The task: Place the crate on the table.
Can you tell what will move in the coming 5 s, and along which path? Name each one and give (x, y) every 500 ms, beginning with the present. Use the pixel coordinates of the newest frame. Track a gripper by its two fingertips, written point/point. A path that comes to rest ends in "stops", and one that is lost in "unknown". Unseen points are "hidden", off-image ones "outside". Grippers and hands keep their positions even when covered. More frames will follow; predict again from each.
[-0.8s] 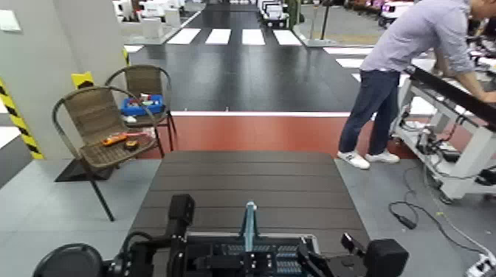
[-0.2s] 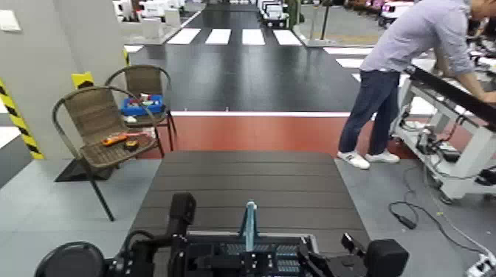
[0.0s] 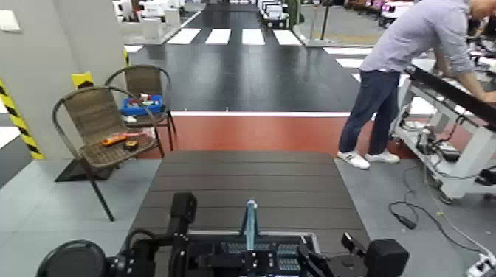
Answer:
blue-grey plastic crate with handles: (250, 272) (243, 258) (257, 236) (260, 231) (261, 228) (257, 232) (256, 236) (256, 234) stops
left gripper: (276, 258)/(275, 265) (270, 238)/(270, 244) (281, 210)/(280, 217) (285, 203)/(284, 209) (288, 198)/(288, 204) (287, 199)/(286, 205) (283, 198)/(283, 205) (275, 200)/(274, 206) (266, 201)/(265, 208) (249, 201)/(247, 208) (226, 200)/(223, 205)

